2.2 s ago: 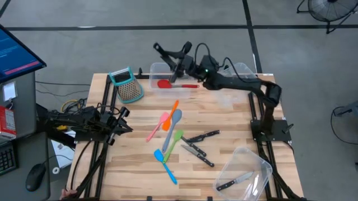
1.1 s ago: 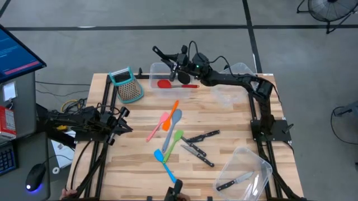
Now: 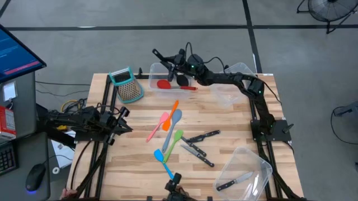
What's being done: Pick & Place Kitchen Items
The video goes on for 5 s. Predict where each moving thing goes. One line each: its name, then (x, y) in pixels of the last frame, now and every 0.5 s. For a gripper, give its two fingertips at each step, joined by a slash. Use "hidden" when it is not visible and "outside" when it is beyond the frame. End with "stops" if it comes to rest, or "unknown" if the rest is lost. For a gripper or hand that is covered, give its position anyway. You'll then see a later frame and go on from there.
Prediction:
black serving spoon: (172, 69) (168, 71) (165, 73) stops
green silicone spatula: (173, 145) (173, 145) (173, 145) (173, 145) (173, 145) (173, 145) (173, 145) (172, 144) (169, 142) (168, 126) (171, 110)
robot's right gripper: (161, 61)/(162, 58) (161, 61)/(163, 57) (165, 59)/(169, 49) (193, 96)/(197, 85) (191, 130)/(193, 119) (190, 141)/(190, 131) (176, 143)/(173, 133) (178, 141)/(176, 134) (175, 137)/(175, 136) (170, 128)/(170, 128) (178, 109)/(178, 108)

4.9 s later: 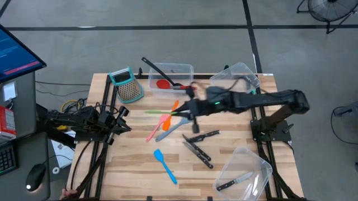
green silicone spatula: (166, 113) (188, 101) (208, 73) (230, 75) (237, 82) (237, 83) (235, 83) stops
robot's right gripper: (172, 113)/(172, 113) (189, 102)/(189, 102) (210, 78)/(210, 78) (243, 77)/(243, 76) (245, 88)/(245, 88) (241, 84)/(242, 84) (244, 85)/(244, 85) (243, 87)/(243, 87) (241, 85)/(241, 85) stops

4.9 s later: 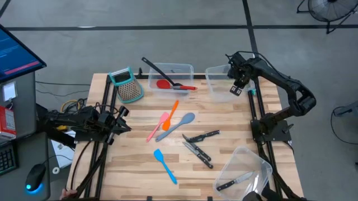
green silicone spatula: (234, 83) (229, 89) stops
gray silicone spoon: (176, 126) (176, 126) (176, 126) (176, 126) (176, 126) (176, 126) (176, 126) (176, 126) (171, 124) (144, 121) (157, 116)
robot's right gripper: (239, 85)/(240, 83) (235, 80)/(237, 77) (201, 78)/(204, 69) (167, 122)/(165, 112) (157, 137)/(154, 129) (158, 142)/(154, 134) (159, 140)/(157, 135) (158, 138)/(157, 136) (152, 130)/(151, 128) (156, 108)/(156, 108) (157, 104)/(157, 104)

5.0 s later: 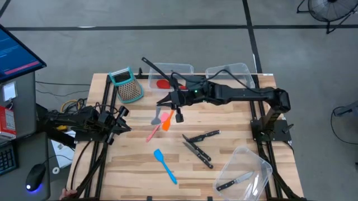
black serving spoon: (163, 74) (163, 74) (163, 74) (163, 73) (163, 73) (163, 73) (157, 73) stops
gray silicone spoon: (157, 116) (156, 103) (162, 65) (166, 69) (165, 73) (164, 77) (164, 80) (169, 83) stops
clear plastic bin: (171, 80) (171, 80) (171, 80) (171, 80) (171, 80) (171, 80) (165, 79) stops
robot's right gripper: (157, 104)/(157, 104) (161, 90)/(161, 90) (172, 55)/(172, 55) (170, 56)/(170, 56) (164, 64)/(164, 64) (165, 67)/(165, 66) (170, 76)/(171, 73) (172, 80)/(175, 72) (161, 108)/(160, 99) (151, 126)/(150, 119) (161, 119)/(160, 110)

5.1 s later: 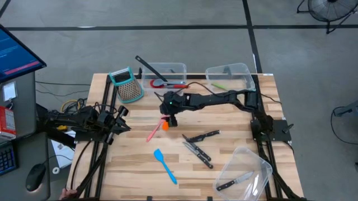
robot's right gripper: (162, 119)/(161, 111) (163, 121)/(162, 113) (168, 120)/(168, 113) (167, 124)/(166, 119) (167, 127)/(164, 117) (171, 126)/(168, 117) (174, 128)/(171, 119) (177, 128)/(176, 124) (175, 125)/(175, 125) (167, 127)/(166, 126) (169, 129)/(166, 118)

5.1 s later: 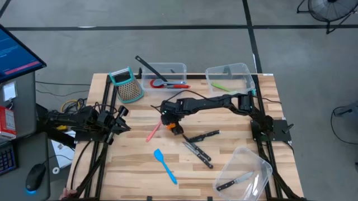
orange silicone spatula: (175, 116) (176, 117) (177, 119) (177, 119) (173, 117) (173, 117) (174, 118) (177, 123) (180, 129) (179, 127) (178, 126)
robot's right gripper: (170, 130)/(167, 119) (177, 129)/(175, 119) (176, 125)/(176, 123) (173, 125)/(172, 123) (164, 118)/(164, 118) (168, 121)/(166, 113) (176, 120)/(174, 111) (183, 127)/(182, 122) (183, 129)/(183, 129) (179, 126)/(179, 126) (166, 128)/(166, 126)

